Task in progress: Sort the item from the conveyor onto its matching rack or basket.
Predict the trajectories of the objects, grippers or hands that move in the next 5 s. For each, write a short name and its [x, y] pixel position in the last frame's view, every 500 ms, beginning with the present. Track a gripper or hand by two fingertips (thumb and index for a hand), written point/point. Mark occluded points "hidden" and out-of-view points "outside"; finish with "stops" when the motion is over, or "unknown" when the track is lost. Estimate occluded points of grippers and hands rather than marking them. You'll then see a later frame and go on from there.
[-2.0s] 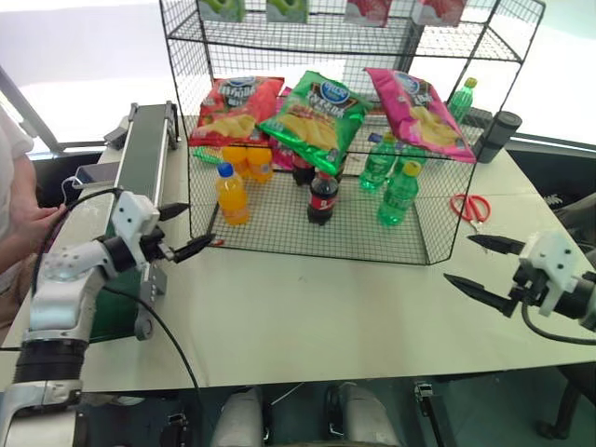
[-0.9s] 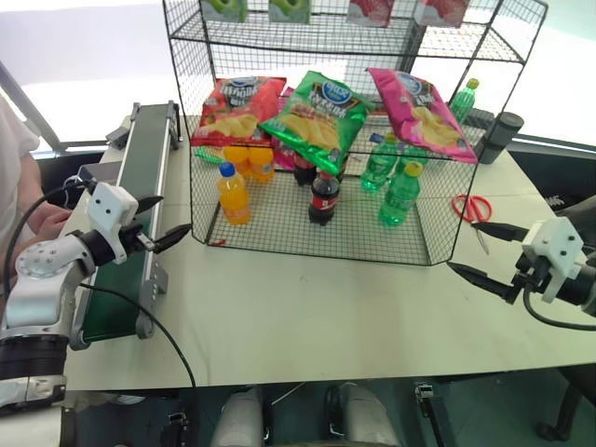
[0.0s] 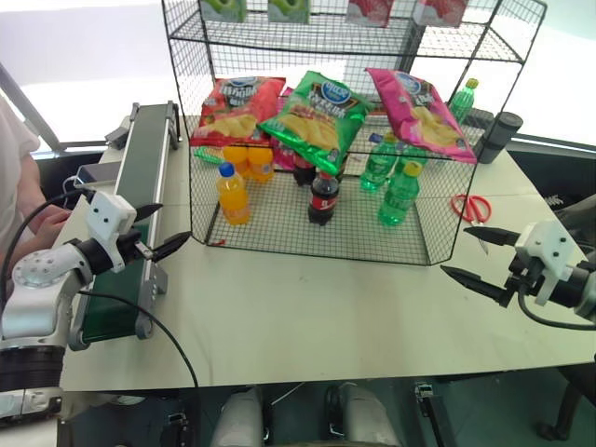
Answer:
pink chip bag: [420, 114] [420, 114] [420, 114] [354, 111] [76, 82] [93, 20] [152, 115] [146, 127] [143, 142] [138, 157] [134, 176]
left gripper: [164, 205]/[192, 232] [165, 207]/[193, 234] [167, 206]/[196, 234] [169, 207]/[197, 235] [170, 210]/[197, 238] [170, 214]/[197, 241] [169, 222]/[197, 247] [155, 233]/[185, 255] [145, 224]/[180, 243] [121, 230]/[157, 264] [80, 222]/[86, 261]
right gripper: [463, 229]/[440, 266] [463, 228]/[440, 264] [460, 229]/[438, 266] [458, 229]/[435, 266] [457, 228]/[434, 266] [452, 224]/[429, 263] [447, 220]/[426, 260] [420, 216]/[402, 253] [404, 216]/[387, 252] [334, 234]/[326, 276] [323, 223]/[317, 267]
hand on the right: [66, 214]/[68, 223] [60, 205]/[67, 215] [333, 103]/[347, 83] [310, 80]/[329, 60] outside [86, 26]/[89, 17] [172, 113]/[183, 127] [127, 127]/[114, 113] [56, 230]/[61, 235] [51, 237]/[58, 243] [48, 248]/[56, 255]

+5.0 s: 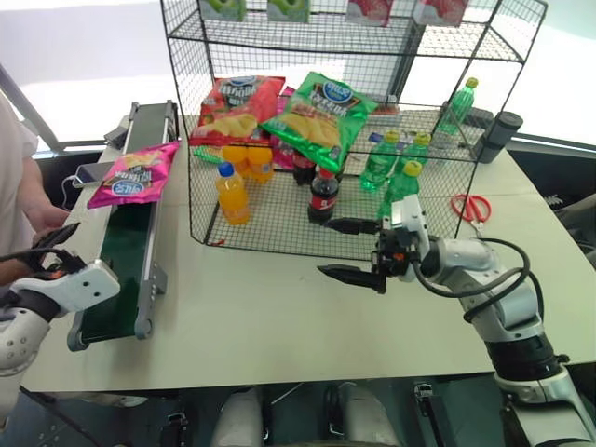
pink chip bag: [134, 176] [129, 197] [127, 212] [126, 227] [128, 220] [149, 253] [256, 255] [268, 235] [289, 228] [318, 222] [378, 178]
left gripper: [80, 222]/[86, 261] [99, 229]/[93, 251] [110, 235]/[106, 251] [123, 241]/[119, 250] [110, 246]/[114, 251] [155, 251]/[149, 255] [247, 249]/[242, 249] [253, 226]/[249, 227] [273, 221]/[267, 222] [260, 237]/[251, 221] [273, 236]/[261, 209]
right gripper: [323, 223]/[317, 267] [327, 225]/[319, 267] [327, 227]/[320, 270] [327, 223]/[320, 267] [328, 221]/[319, 265] [328, 217]/[322, 252] [334, 255]/[345, 279] [335, 250]/[345, 275] [321, 258]/[326, 283] [339, 261]/[336, 265] [401, 198]/[398, 203]
hand on the right: [48, 248]/[56, 255] [54, 235]/[61, 240] [54, 233]/[60, 240] [55, 233]/[60, 240] [50, 239]/[58, 244] [50, 237]/[56, 244] [54, 232]/[59, 238] stops
hand on the left: [72, 215]/[61, 231] [72, 210]/[62, 226] [73, 208]/[63, 225] [74, 206]/[64, 224] stops

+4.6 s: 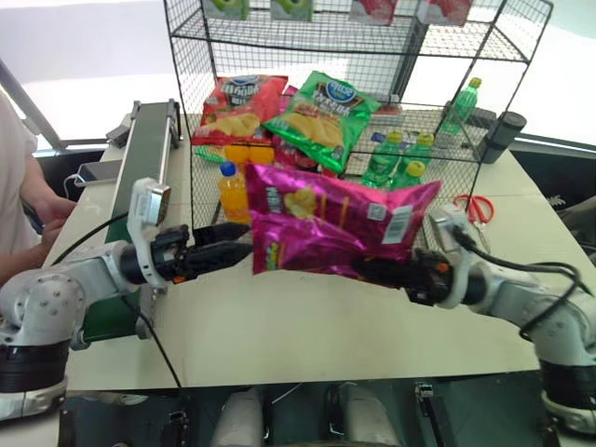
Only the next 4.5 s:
pink chip bag: [336, 223] [388, 167] [427, 118] [417, 107] [421, 106] [417, 108] [420, 102] [422, 96] [423, 104] [418, 116]
left gripper: [253, 249]/[250, 226] [278, 233]/[263, 205] [299, 217]/[274, 184] [303, 206]/[275, 174] [303, 209]/[274, 177] [304, 213]/[275, 182] [307, 217]/[278, 185] [308, 219]/[279, 187] [310, 222]/[281, 191] [313, 225]/[283, 194]
right gripper: [353, 262]/[350, 265] [413, 183]/[410, 187] [458, 116]/[455, 121] [446, 104]/[442, 109] [446, 105]/[442, 110] [443, 115]/[438, 120] [441, 113]/[436, 118] [443, 109]/[437, 115] [445, 111]/[429, 131] [445, 108]/[412, 154]

